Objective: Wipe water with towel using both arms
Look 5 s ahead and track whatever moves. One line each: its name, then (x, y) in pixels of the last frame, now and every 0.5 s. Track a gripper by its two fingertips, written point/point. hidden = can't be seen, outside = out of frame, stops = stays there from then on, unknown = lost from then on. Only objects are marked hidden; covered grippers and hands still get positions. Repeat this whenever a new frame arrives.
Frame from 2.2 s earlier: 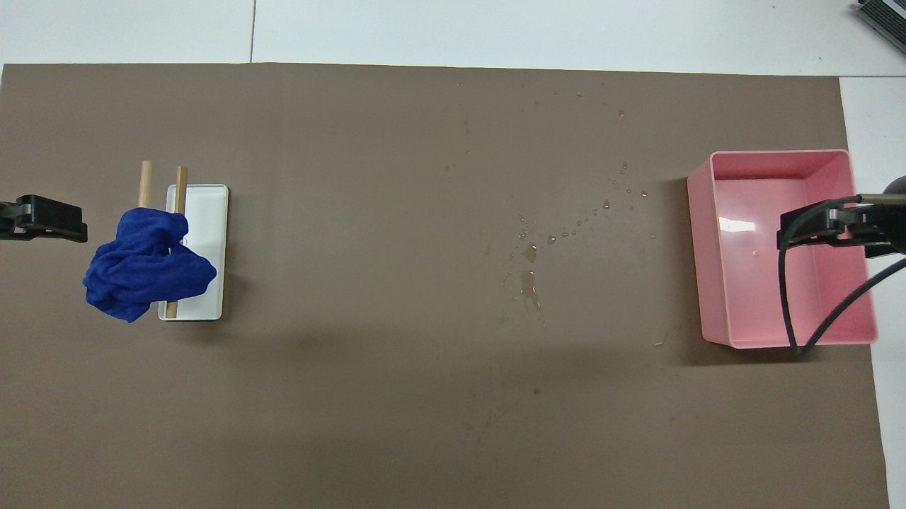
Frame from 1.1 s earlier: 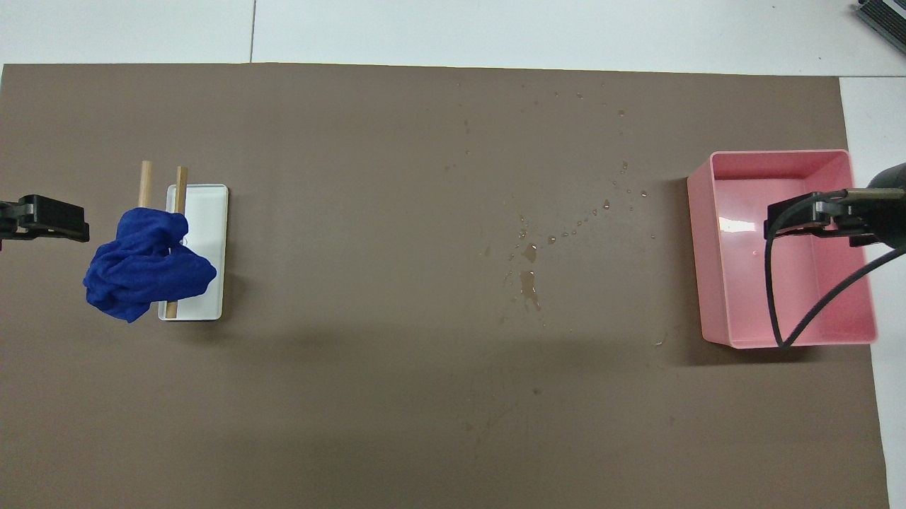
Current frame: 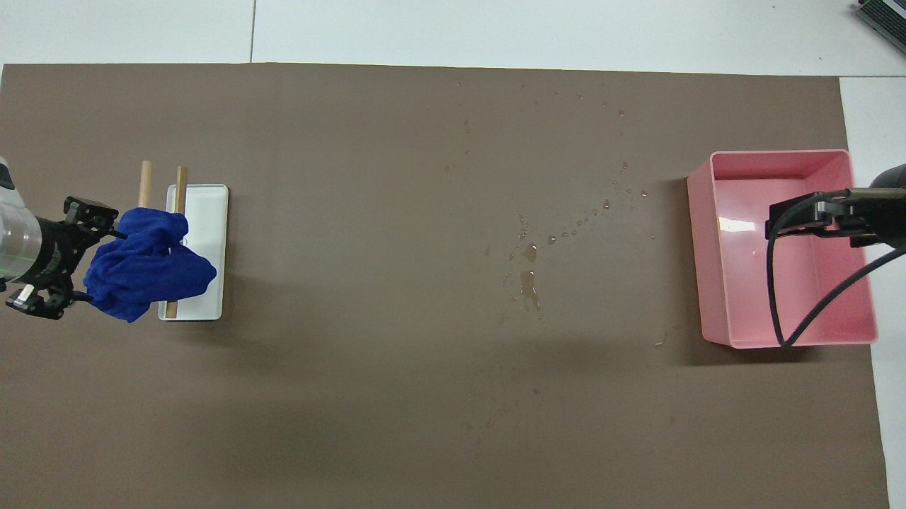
blue towel: (146, 264) (146, 264) (152, 264) (159, 265) (201, 269) (307, 269) (455, 260) (529, 246) (554, 260) (556, 255) (565, 240)
robot's left gripper: (116, 235)/(85, 293) (119, 237)/(102, 295) (129, 250)/(118, 290) (118, 263)/(114, 274) (165, 250)/(161, 260) (279, 255)/(275, 266) (429, 245)/(429, 257) (502, 240)/(504, 254) (555, 260)/(557, 275) (551, 245)/(554, 260) (527, 211)/(541, 259)
robot's right gripper: (851, 237)/(770, 230) (850, 237)/(770, 231) (848, 237)/(768, 231) (847, 237)/(767, 231) (845, 238)/(765, 231) (757, 259)/(686, 225) (629, 290)/(580, 223) (569, 276)/(533, 203) (556, 267)/(525, 200) (538, 246)/(533, 235) (537, 242)/(537, 242)

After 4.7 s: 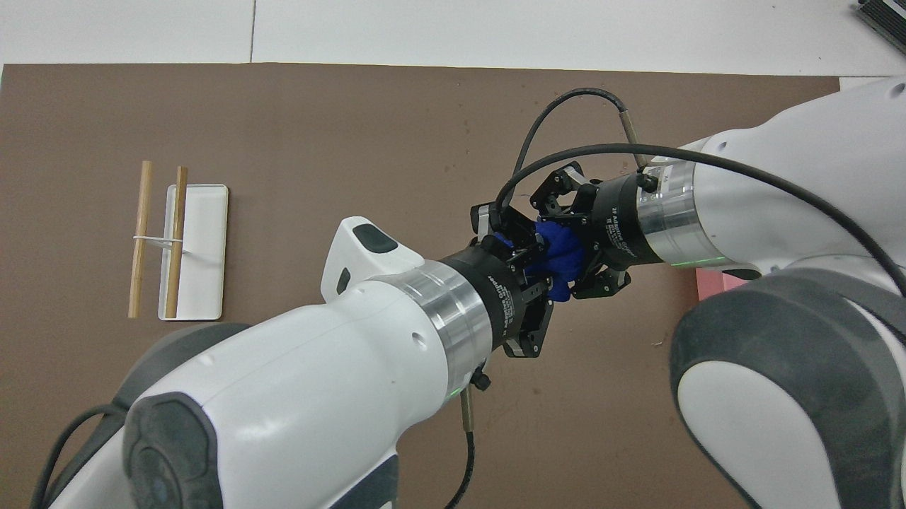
blue towel: (555, 256) (574, 226) (582, 193) (610, 164) (578, 207) (564, 222) (555, 232) (550, 265) (544, 320) (511, 372) (511, 345)
robot's left gripper: (550, 242)/(554, 258) (486, 179)/(510, 259) (403, 195)/(394, 277) (286, 199)/(251, 269) (217, 236)/(147, 271) (125, 251)/(46, 258) (111, 244)/(31, 250) (112, 241)/(34, 248) (127, 244)/(50, 249) stops
robot's right gripper: (536, 242)/(536, 241) (548, 232)/(548, 232) (585, 170)/(585, 170) (608, 138)/(608, 138) (583, 187)/(583, 187) (545, 211)/(545, 211) (508, 241)/(508, 241) (509, 294)/(509, 294) (505, 359)/(505, 359) (476, 400)/(476, 400) (510, 345)/(510, 345)

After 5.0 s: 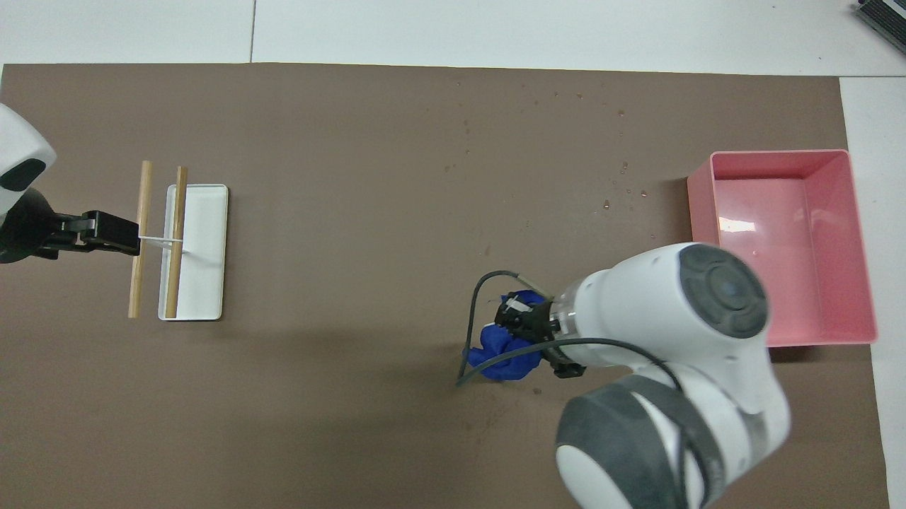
blue towel: (511, 344) (657, 286) (771, 261) (811, 257) (776, 264) (760, 266) stops
robot's right gripper: (515, 342)/(515, 342) (677, 264)/(677, 264) (837, 240)/(837, 240) (862, 228)/(862, 228) (786, 253)/(786, 253) (784, 265)/(760, 260) (843, 255)/(781, 246) (813, 248)/(739, 237) (821, 253)/(740, 239) (842, 248)/(763, 235) (844, 246)/(764, 235)

